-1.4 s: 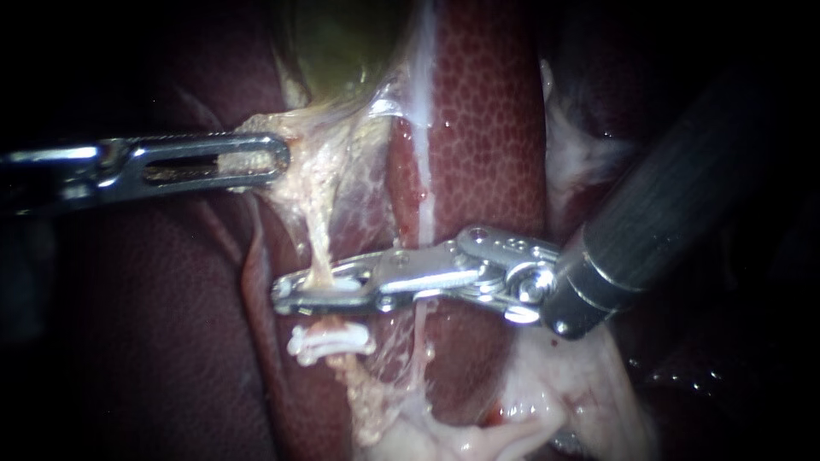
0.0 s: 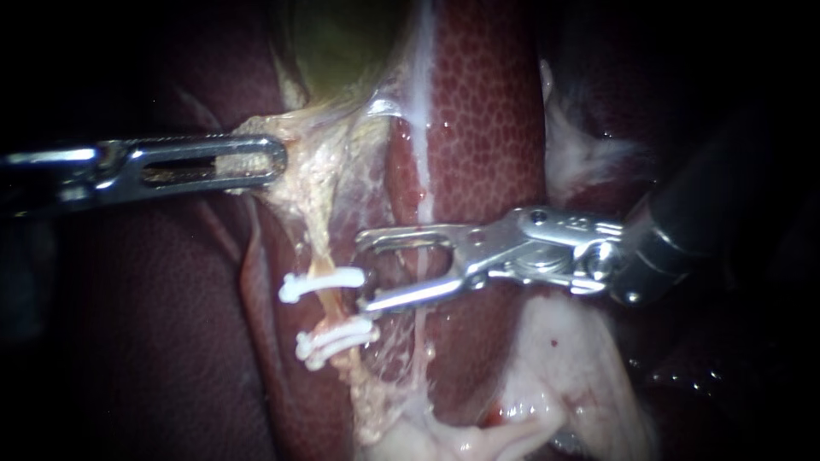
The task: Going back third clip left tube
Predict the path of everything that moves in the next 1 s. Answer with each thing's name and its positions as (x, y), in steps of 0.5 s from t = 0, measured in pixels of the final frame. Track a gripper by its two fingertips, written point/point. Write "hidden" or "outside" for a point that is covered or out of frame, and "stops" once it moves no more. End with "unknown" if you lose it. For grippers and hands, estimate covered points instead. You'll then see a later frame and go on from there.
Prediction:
white surgical clip: (322, 282) (323, 282) (341, 284)
pale tissue duct: (322, 262) (323, 262) (340, 265)
left gripper: (287, 160)/(281, 149) (289, 159)/(283, 148) (308, 164)/(302, 152)
right gripper: (359, 238)/(363, 309) (457, 213)/(466, 288) (489, 211)/(500, 290)

